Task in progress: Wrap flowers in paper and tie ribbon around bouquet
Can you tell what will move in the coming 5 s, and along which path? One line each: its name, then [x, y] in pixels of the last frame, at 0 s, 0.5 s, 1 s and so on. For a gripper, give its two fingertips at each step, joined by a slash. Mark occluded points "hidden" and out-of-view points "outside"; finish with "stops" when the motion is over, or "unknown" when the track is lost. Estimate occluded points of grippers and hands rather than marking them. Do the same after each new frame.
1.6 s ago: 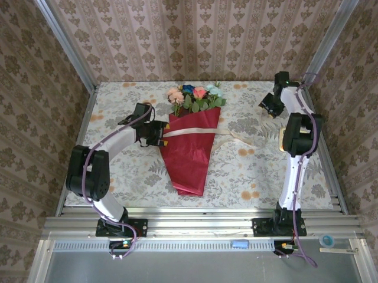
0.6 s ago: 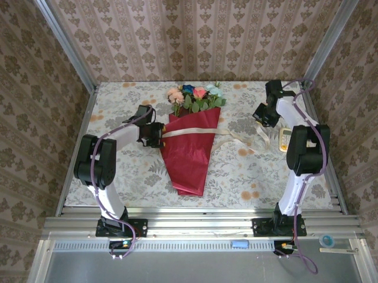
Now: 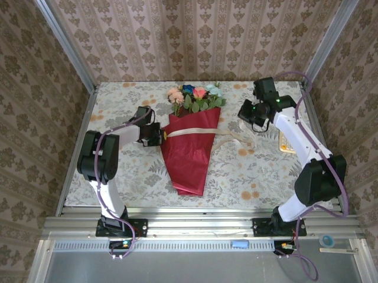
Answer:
cream ribbon: [211, 134] [207, 137] [203, 139] [199, 141] [199, 144] [201, 144] [202, 143] [202, 142] [202, 142] [202, 141] [200, 139]
robot's left gripper: [165, 137]/[165, 137] [171, 136]/[171, 136] [179, 141]/[179, 141] [176, 143]/[176, 143] [174, 144]/[174, 144] [172, 141]/[172, 141] [176, 134]/[179, 128] [167, 136]/[176, 130] [181, 148]/[193, 152] [188, 153]/[193, 156] [176, 145]/[177, 145]
robot's right gripper: [241, 116]/[242, 117] [205, 115]/[206, 115] [187, 89]/[187, 89] [177, 135]/[177, 135] [179, 152]/[186, 153] [188, 134]/[196, 137] [235, 131]/[243, 137] [243, 130]/[249, 138] [240, 131]/[245, 141] [238, 133]/[242, 142] [240, 135]/[240, 135]

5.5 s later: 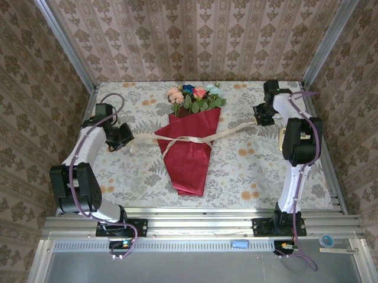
cream ribbon: [192, 139] [194, 142] [196, 146] [196, 146] [196, 146] [196, 146] [194, 146] [192, 146] [190, 146] stops
robot's left gripper: [132, 140]/[132, 139] [112, 144]/[112, 143] [145, 145]/[151, 137] [168, 150]/[174, 142] [164, 153]/[171, 145] [168, 152]/[172, 145] [172, 147]/[172, 147] [171, 142]/[171, 142] stops
robot's right gripper: [257, 122]/[258, 122] [275, 122]/[275, 122] [272, 123]/[272, 123] [271, 123]/[271, 123] [271, 123]/[271, 123] [270, 127]/[270, 127] [268, 126]/[270, 131] [236, 132]/[241, 141] [216, 142]/[219, 150] [216, 138]/[218, 147] [212, 139]/[214, 145]

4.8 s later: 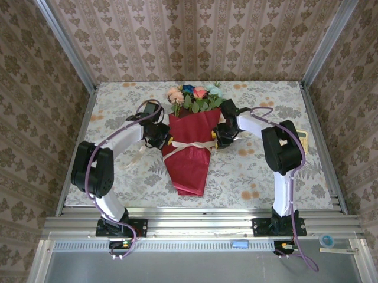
flower bouquet in red paper: [192, 137] [191, 137] [190, 136] [191, 133] [192, 129] [192, 128] [193, 129] [193, 129] [193, 129] stops
robot's left gripper: [171, 140]/[171, 140] [171, 141]/[171, 141] [165, 140]/[165, 140] [150, 138]/[150, 138] [142, 141]/[142, 141] [145, 152]/[148, 146] [165, 157]/[170, 146] [173, 150]/[173, 150] [176, 146]/[176, 145] [179, 147]/[179, 147] [180, 147]/[180, 147]
robot's right gripper: [214, 138]/[216, 146] [211, 143]/[213, 149] [218, 143]/[218, 144] [233, 139]/[233, 139] [245, 138]/[245, 138] [245, 137]/[245, 138] [245, 138]/[245, 138] [245, 138]/[245, 138] [238, 135]/[243, 143] [217, 137]/[222, 146] [211, 138]/[213, 145]

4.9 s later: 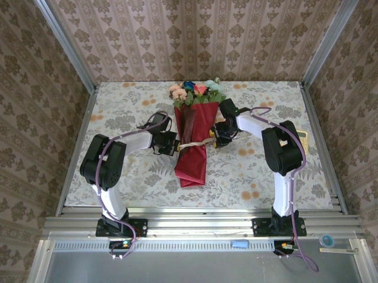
flower bouquet in red paper: [196, 130] [195, 129] [195, 125] [195, 121] [197, 118] [199, 117] [201, 116] [201, 115] [202, 119] [207, 125] [208, 126]
cream ribbon: [191, 144] [190, 144] [187, 142] [186, 141] [187, 140] [189, 140] [191, 140] [189, 140] [193, 142] [197, 151] [198, 153]
robot's left gripper: [180, 147]/[180, 147] [178, 146]/[178, 146] [170, 141]/[170, 141] [163, 133]/[163, 133] [159, 132]/[159, 132] [156, 133]/[156, 133] [157, 135]/[157, 135] [154, 136]/[154, 135] [155, 138]/[155, 138] [157, 153]/[161, 143] [151, 152]/[154, 143]
robot's right gripper: [211, 137]/[214, 145] [213, 144]/[213, 144] [219, 141]/[220, 142] [226, 143]/[227, 143] [231, 145]/[231, 145] [237, 142]/[238, 142] [243, 141]/[244, 141] [243, 139]/[243, 140] [243, 141]/[243, 141] [254, 152]/[255, 152] [253, 152]/[256, 152]

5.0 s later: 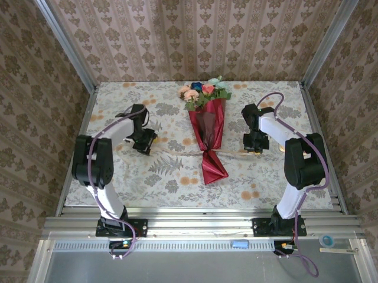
cream ribbon: [198, 153] [198, 153] [197, 153] [198, 150] [213, 146] [213, 147] [212, 147] [212, 147] [209, 143] [205, 134] [202, 134]
robot's left gripper: [150, 152]/[154, 143] [161, 148]/[162, 147] [161, 142]/[161, 142] [178, 131]/[178, 131] [201, 125]/[201, 125] [198, 127]/[198, 127] [195, 128]/[195, 128] [193, 126]/[193, 126] [194, 123]/[195, 123] [197, 141]/[197, 141] [196, 146]/[196, 146]
robot's right gripper: [253, 152]/[256, 152] [252, 152]/[255, 153] [250, 152]/[257, 152] [255, 137]/[266, 140] [274, 125]/[283, 131] [269, 117]/[277, 121] [272, 125]/[274, 126] [275, 122]/[275, 123] [238, 105]/[238, 105] [191, 79]/[191, 80] [179, 90]/[180, 91]

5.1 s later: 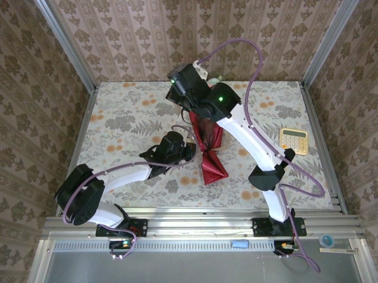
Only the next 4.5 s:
cream ribbon: [201, 134] [201, 135] [188, 138] [173, 158] [174, 162] stops
robot's left gripper: [196, 146]/[196, 146] [197, 152]/[197, 152] [198, 152]/[198, 152] [199, 150]/[199, 150] [189, 139]/[189, 139] [184, 133]/[184, 133] [180, 130]/[180, 130] stops
robot's right gripper: [178, 91]/[178, 91] [174, 81]/[174, 81] [140, 117]/[141, 117] [131, 139]/[143, 138] [193, 108]/[202, 111] [168, 158]/[181, 157] [158, 153]/[172, 154] [168, 159]/[180, 161] [166, 155]/[177, 157] [174, 156]/[174, 156]

